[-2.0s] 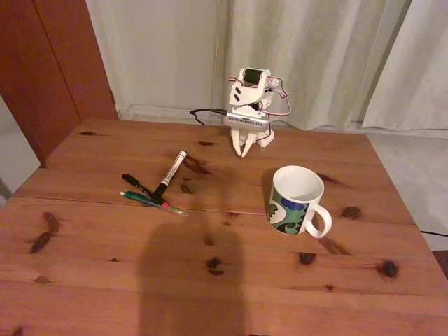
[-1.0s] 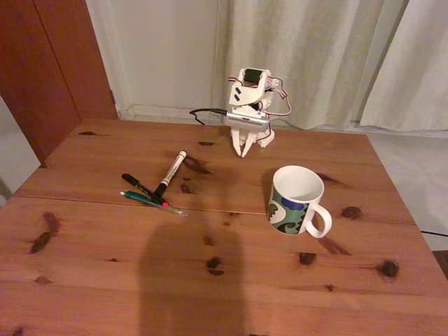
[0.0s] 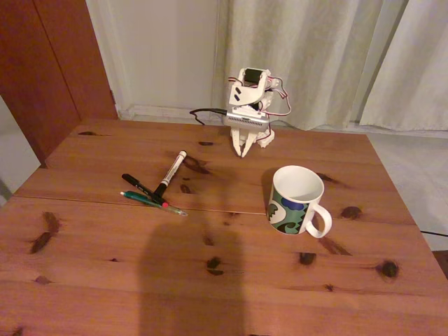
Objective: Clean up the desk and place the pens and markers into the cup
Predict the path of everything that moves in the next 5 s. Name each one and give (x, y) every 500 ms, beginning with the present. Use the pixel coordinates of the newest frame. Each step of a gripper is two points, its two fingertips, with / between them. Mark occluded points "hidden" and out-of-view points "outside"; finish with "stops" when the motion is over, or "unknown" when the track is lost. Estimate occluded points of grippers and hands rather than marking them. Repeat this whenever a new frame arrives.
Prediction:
gripper: (240, 157)/(240, 157) (241, 157)/(240, 157) (218, 160)/(218, 159) (184, 166)/(184, 166) (167, 165)/(167, 165) (173, 166)/(173, 166) (170, 167)/(165, 164) (172, 174)/(165, 170) (178, 175)/(171, 172) (181, 175)/(174, 172) (177, 180)/(175, 178)

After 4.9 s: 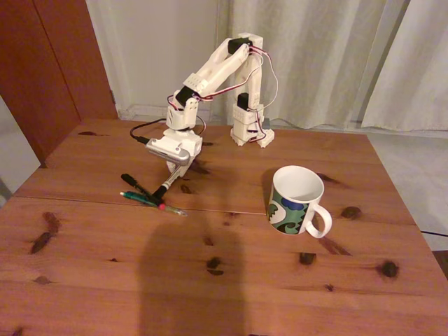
white marker with black cap: (173, 177) (173, 167) (199, 137) (252, 110) (296, 114) (312, 127) (304, 146) (290, 171) (297, 194) (290, 194) (290, 194)
gripper: (180, 178)/(177, 176) (174, 178)/(171, 176) (208, 150)/(204, 150) (260, 114)/(255, 116) (314, 135)/(309, 136) (323, 129)/(317, 131) (315, 161)/(309, 163) (299, 179)/(294, 180) (294, 177)/(283, 179) (242, 160)/(231, 161) (163, 180)/(156, 177)

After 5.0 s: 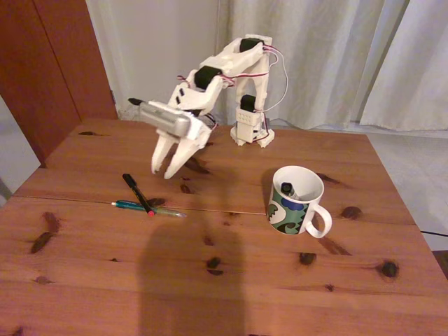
gripper: (163, 180)/(156, 177) (142, 170)/(142, 170) (122, 160)/(122, 160) (131, 165)/(131, 165) (150, 156)/(150, 156) (146, 163)/(146, 163) (130, 177)/(130, 177) (139, 178)/(145, 175) (136, 183)/(143, 180) (134, 185)/(141, 182) (135, 192)/(142, 188)

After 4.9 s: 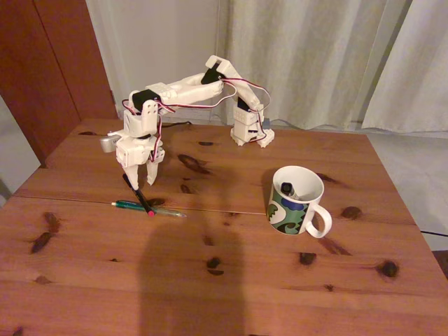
black pen with red end: (139, 194) (139, 194) (136, 194) (133, 191) (133, 169) (186, 134) (231, 123) (241, 126) (250, 127) (274, 123) (303, 121)
gripper: (138, 191)/(146, 187) (132, 197)/(140, 193) (136, 199)/(141, 196) (135, 198)/(136, 197) (123, 173)/(125, 172) (180, 146)/(181, 146) (236, 132)/(235, 133) (249, 136)/(247, 136) (253, 142)/(250, 141) (273, 135)/(270, 135) (316, 134)/(313, 134)

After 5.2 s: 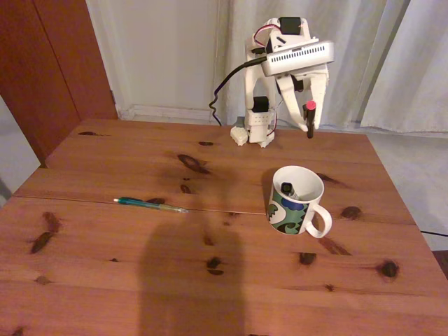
black pen with red end: (310, 120) (309, 155) (290, 162) (283, 176) (280, 182) stops
gripper: (317, 134)/(314, 134) (314, 165)/(311, 166) (296, 173)/(293, 173) (290, 174)/(277, 175) (258, 155)/(244, 156) (162, 129)/(162, 129) (142, 133)/(142, 133) (130, 121)/(130, 121) (143, 144)/(143, 144) (165, 162)/(165, 162) (182, 188)/(182, 188)

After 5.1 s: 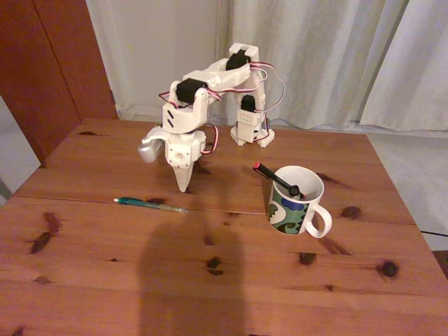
gripper: (184, 192)/(184, 192) (166, 191)/(166, 191) (150, 197)/(150, 197) (151, 200)/(151, 198) (154, 204)/(156, 198) (143, 202)/(145, 196) (140, 199)/(142, 194) (133, 198)/(135, 193) (125, 194)/(128, 189) (131, 201)/(134, 196) (130, 214)/(133, 209)

